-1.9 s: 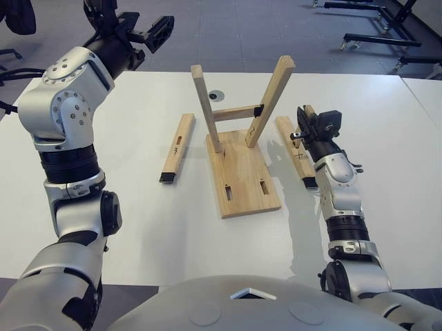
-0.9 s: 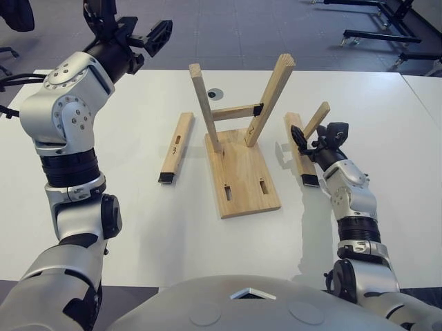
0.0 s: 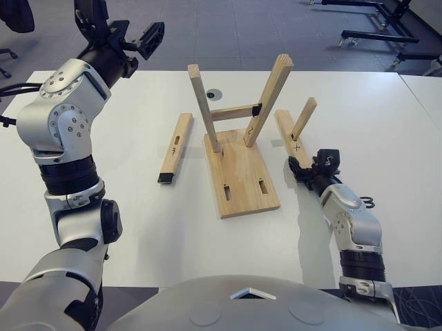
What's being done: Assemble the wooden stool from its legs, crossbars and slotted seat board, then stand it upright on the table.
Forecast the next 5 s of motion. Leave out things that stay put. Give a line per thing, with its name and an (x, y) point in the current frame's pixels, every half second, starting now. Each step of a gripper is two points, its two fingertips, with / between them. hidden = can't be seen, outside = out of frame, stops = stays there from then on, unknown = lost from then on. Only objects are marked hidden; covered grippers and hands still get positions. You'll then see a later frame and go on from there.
wooden leg with crossbar: (296, 139) (326, 82) (357, 25) hidden hidden (259, 3) (252, 6) (245, 9) (228, 39) (204, 88) (218, 117)
left gripper: (163, 23)/(99, 10) outside outside outside outside outside outside outside outside (213, 49)/(204, 41) (231, 92)/(219, 81)
right gripper: (290, 157)/(318, 157) (321, 101)/(346, 99) (353, 46)/(375, 41) (351, 12)/(371, 9) (317, 6)/(336, 5) (271, 21)/(287, 17) (262, 25)/(279, 22) (265, 32)/(280, 31) (269, 95)/(283, 87) (269, 196)/(283, 171) (257, 189)/(277, 168)

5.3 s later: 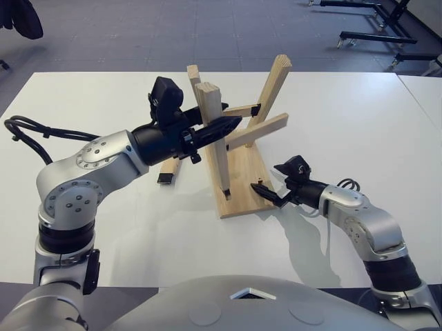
wooden leg with crossbar: (227, 134) (233, 141) (239, 147) (238, 152) (236, 154) (238, 153) (241, 158) (238, 158) (234, 158) (229, 155) (224, 151)
left gripper: (242, 118)/(229, 105) (249, 129)/(237, 114) (256, 141)/(244, 123) (254, 147)/(242, 129) (251, 150)/(240, 132) (252, 150)/(242, 131) (255, 156)/(244, 136) (252, 156)/(242, 136) (247, 157)/(239, 137) (242, 153)/(233, 134) (236, 148)/(227, 130)

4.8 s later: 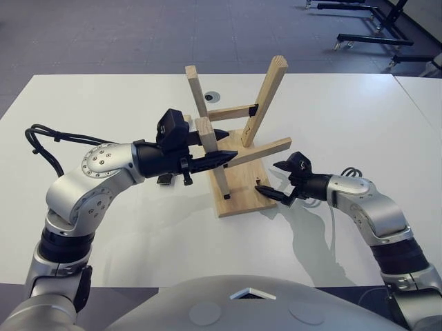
wooden stool seat with two legs: (239, 146) (239, 146) (239, 146) (239, 146) (238, 146) (240, 143) (242, 139) (242, 138) stops
wooden leg with crossbar: (226, 154) (220, 146) (223, 150) (226, 153) (229, 159) (232, 165) (236, 166) (236, 163) (237, 160) stops
slotted wooden leg marked 3: (175, 149) (175, 149) (175, 149) (175, 149) (175, 149) (176, 149) (178, 149) (177, 149) (176, 149) (176, 149) (166, 145)
left gripper: (238, 153)/(229, 134) (233, 139)/(224, 123) (235, 145)/(227, 128) (237, 151)/(230, 133) (240, 160)/(233, 140) (244, 169)/(238, 148) (240, 172)/(230, 153) (219, 169)/(201, 156) (198, 166)/(172, 158) (183, 164)/(163, 160) (171, 159)/(156, 157)
right gripper: (254, 187)/(273, 164) (254, 187)/(273, 164) (253, 187)/(272, 164) (252, 187)/(271, 165) (251, 188)/(270, 166) (264, 183)/(284, 166) (284, 175)/(306, 165) (282, 173)/(306, 165) (279, 171)/(305, 165) (278, 170)/(304, 164) (277, 168)/(303, 162)

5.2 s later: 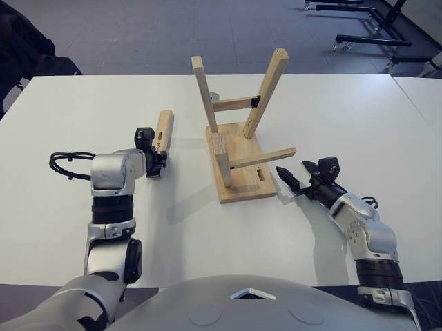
wooden stool seat with two legs: (240, 136) (243, 134) (244, 134) (244, 134) (244, 134) (244, 134) (244, 134) (244, 134) (244, 134) (243, 130) (243, 123)
wooden leg with crossbar: (235, 159) (238, 160) (239, 160) (239, 160) (239, 160) (239, 160) (239, 160) (238, 159) (238, 159) (231, 151) (221, 138)
slotted wooden leg marked 3: (160, 143) hidden (215, 1) (233, 5) (239, 6) (249, 10) (316, 15) (389, 30) (379, 37) (367, 40) (362, 41)
left gripper: (166, 157)/(151, 154) outside outside (256, 0)/(238, 0) (259, 0)/(241, 0) (263, 0)/(244, 0) (192, 4)/(166, 0) (179, 210)/(162, 181) (216, 208)/(185, 185) (221, 196)/(184, 176) (207, 180)/(175, 160)

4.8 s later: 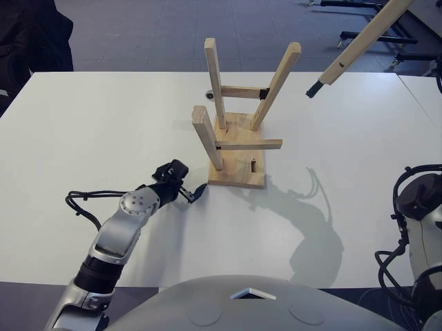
wooden stool seat with two legs: (242, 123) (244, 123) (243, 123) (243, 123) (243, 123) (243, 126) (245, 131) stops
wooden leg with crossbar: (220, 138) (222, 139) (221, 139) (221, 139) (224, 136) (216, 138) (203, 134) (206, 137) stops
slotted wooden leg marked 3: (363, 40) (360, 43) (359, 44) (358, 45) (356, 44) (356, 44) (355, 45) (363, 61) (337, 111) (318, 144) (306, 161)
left gripper: (207, 183)/(170, 165) (208, 175)/(182, 153) (216, 174)/(184, 154) (224, 173)/(187, 155) (224, 172)/(192, 149) (217, 174)/(186, 148) (207, 170)/(174, 146) (221, 156)/(184, 129) (143, 51)/(110, 42) (114, 27)/(92, 27) (136, 61)/(122, 61)
right gripper: outside outside outside outside outside outside outside (378, 7)/(403, 0) (335, 72)/(351, 67) (303, 121)/(315, 112) (283, 146)/(298, 132)

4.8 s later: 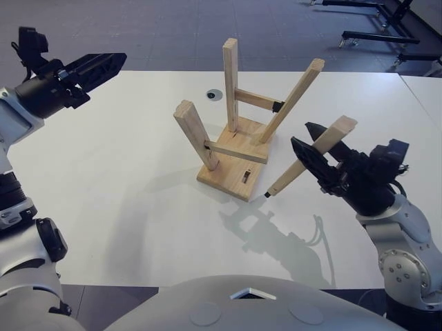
slotted wooden leg marked 3: (314, 154) (294, 170) (304, 158) (294, 157) stops
left gripper: (126, 54)/(113, 54) (151, 72)/(137, 70) (160, 81)/(146, 77) (168, 88)/(153, 82) (172, 90)/(157, 84) (175, 93)/(161, 86) (179, 95)/(165, 88) (181, 97)/(167, 89) (181, 98)/(167, 91) stops
right gripper: (291, 137)/(306, 123) (271, 159)/(287, 144) (283, 148)/(298, 128) (276, 146)/(290, 128) (275, 146)/(288, 128) (274, 145)/(287, 127) stops

